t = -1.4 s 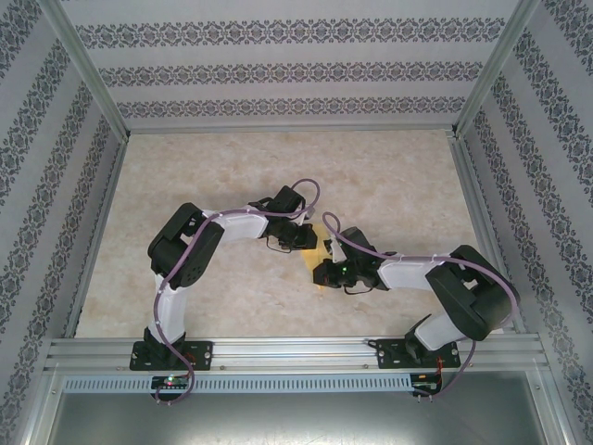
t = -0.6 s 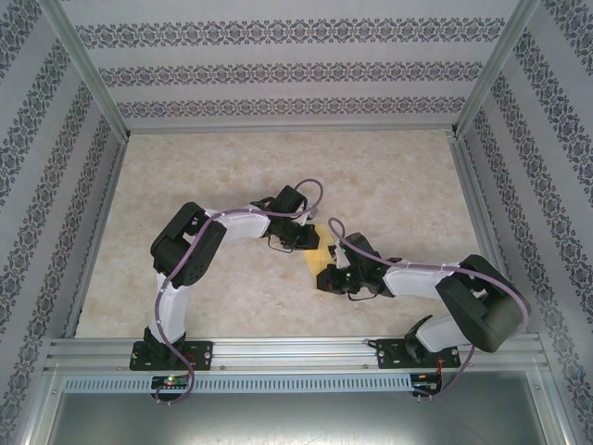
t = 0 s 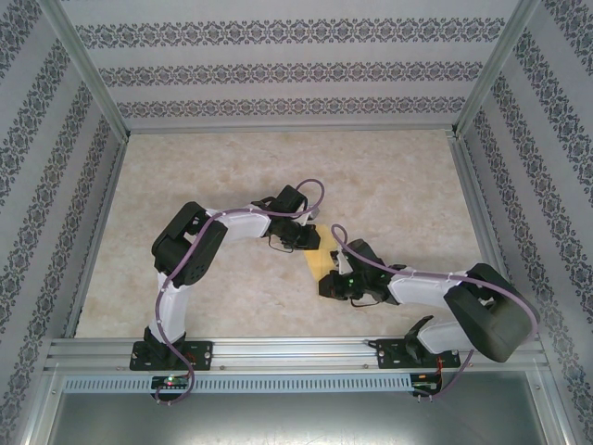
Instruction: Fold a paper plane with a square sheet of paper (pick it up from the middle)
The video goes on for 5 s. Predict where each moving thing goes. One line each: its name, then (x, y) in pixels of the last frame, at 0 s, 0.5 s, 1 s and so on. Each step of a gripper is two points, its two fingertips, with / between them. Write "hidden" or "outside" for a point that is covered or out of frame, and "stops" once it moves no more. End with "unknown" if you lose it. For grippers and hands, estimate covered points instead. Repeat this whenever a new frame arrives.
yellow folded paper: (321, 254) (321, 254) (321, 254) (321, 254) (321, 254) (322, 254) (323, 253) (327, 246) (332, 228) (335, 221) (333, 216)
robot's left gripper: (314, 248)/(317, 248) (315, 248)/(318, 248) (316, 247)/(320, 248) (318, 231)/(326, 231) (303, 237)/(315, 237) (311, 249)/(322, 249) (318, 253)/(321, 253) (327, 246)/(327, 246) (333, 228)/(334, 228) (334, 223)/(334, 222) (334, 218)/(335, 217)
robot's right gripper: (319, 292)/(320, 292) (321, 295)/(322, 295) (327, 281)/(330, 282) (326, 267)/(330, 269) (331, 260)/(337, 263) (336, 254)/(344, 259) (340, 256)/(349, 261) (341, 253)/(350, 259) (344, 242)/(353, 252) (346, 234)/(352, 250) (347, 226)/(350, 242)

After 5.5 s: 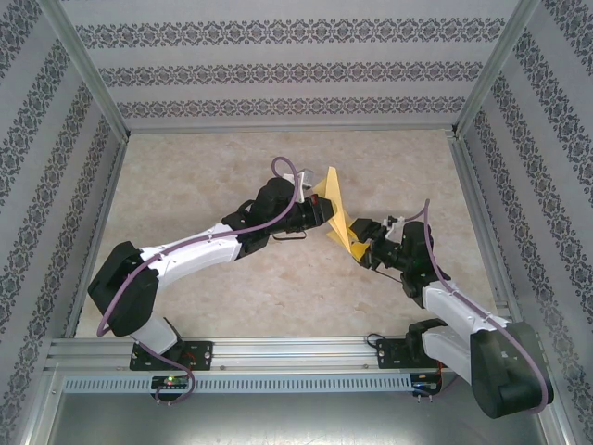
yellow folded paper: (338, 212) (340, 211) (341, 214) (342, 219) (338, 229) (327, 234) (311, 243) (295, 250) (297, 246) (304, 240) (308, 237)
robot's left gripper: (335, 209)/(336, 209) (337, 210)/(337, 210) (332, 213)/(338, 211) (317, 222)/(332, 219) (297, 219)/(316, 216) (295, 236)/(312, 231) (283, 238)/(301, 232) (262, 243)/(280, 238) (266, 255)/(281, 248) (286, 252)/(299, 245) (302, 241)/(308, 238)
robot's right gripper: (346, 227)/(347, 243) (349, 224)/(348, 230) (349, 226)/(349, 226) (350, 230)/(350, 230) (353, 239)/(353, 239) (344, 240)/(344, 240) (326, 248)/(326, 248) (310, 273)/(310, 273) (313, 253)/(313, 253) (318, 251)/(318, 251) (319, 250)/(319, 250)

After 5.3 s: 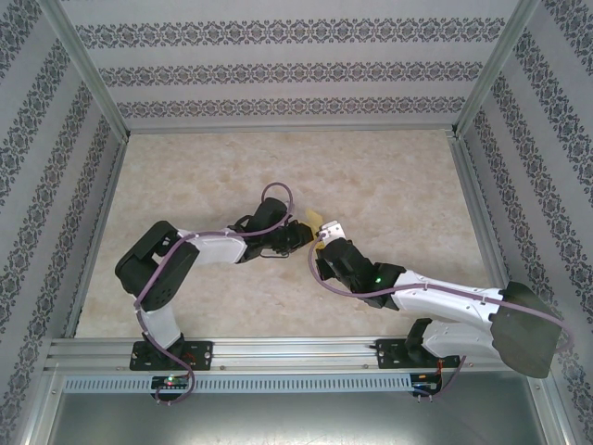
yellow folded paper: (311, 235) (313, 235) (309, 242) (306, 247) (303, 251) stops
robot's left gripper: (309, 240)/(313, 238) (310, 243)/(314, 241) (302, 253)/(308, 250) (287, 248)/(298, 246) (282, 242)/(297, 241) (291, 240)/(306, 241) (303, 231)/(316, 234) (309, 237)/(319, 240) (308, 242)/(318, 246) stops
robot's right gripper: (322, 248)/(322, 248) (321, 255)/(321, 255) (317, 262)/(317, 262) (313, 269)/(313, 269) (311, 274)/(311, 274) (315, 272)/(315, 272) (315, 272)/(315, 272) (315, 272)/(315, 272) (314, 270)/(315, 270) (315, 268)/(320, 267) (315, 269)/(321, 268)

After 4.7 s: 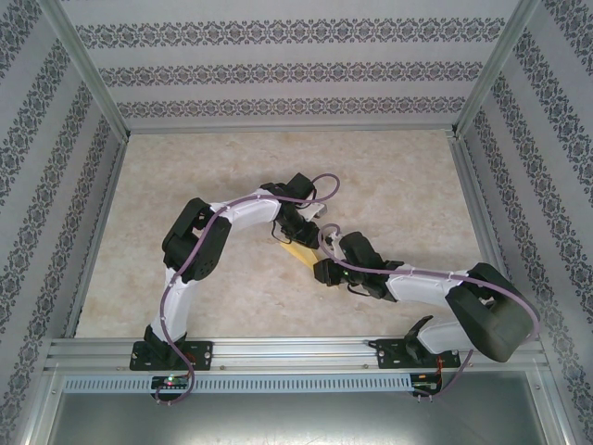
yellow folded paper: (304, 254) (304, 254) (303, 254) (302, 255) (300, 255) (298, 256) (296, 257) (295, 258) (294, 260) stops
robot's left gripper: (308, 244)/(317, 247) (308, 244)/(317, 248) (308, 244)/(317, 248) (310, 243)/(319, 247) (314, 232)/(323, 236) (301, 217)/(314, 223) (287, 237)/(299, 245) (292, 237)/(303, 245) (293, 249)/(299, 255) (294, 252)/(296, 253) (290, 255)/(291, 256)

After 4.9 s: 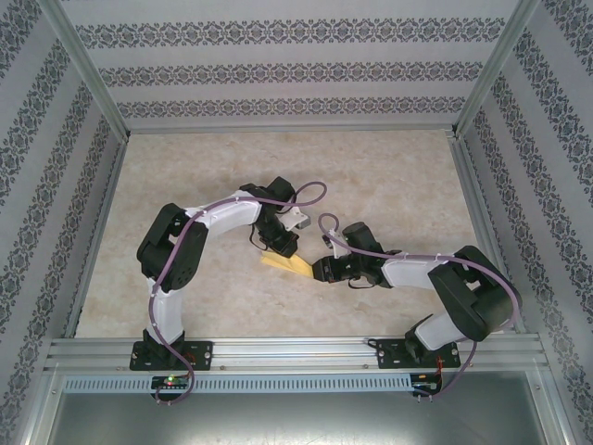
robot's right gripper: (311, 272)/(316, 272) (316, 274)/(318, 274) (318, 274)/(319, 273) (321, 274)/(323, 274) (325, 275)/(326, 275) (326, 277)/(327, 277) (328, 278)/(330, 278) (332, 284)/(335, 284) (334, 285)/(337, 285) (326, 275)/(328, 275) (324, 278)/(325, 278)

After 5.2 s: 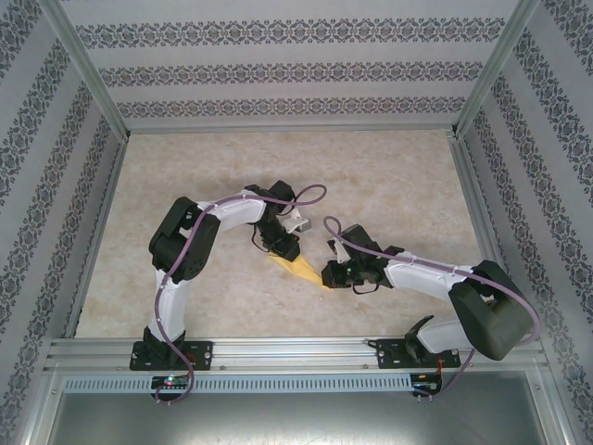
robot's left gripper: (292, 260)/(295, 261) (292, 260)/(295, 262) (292, 260)/(295, 262) (294, 256)/(298, 258) (290, 246)/(298, 250) (289, 242)/(298, 247) (294, 262)/(301, 265) (296, 263)/(303, 267) (298, 262)/(305, 265) stops

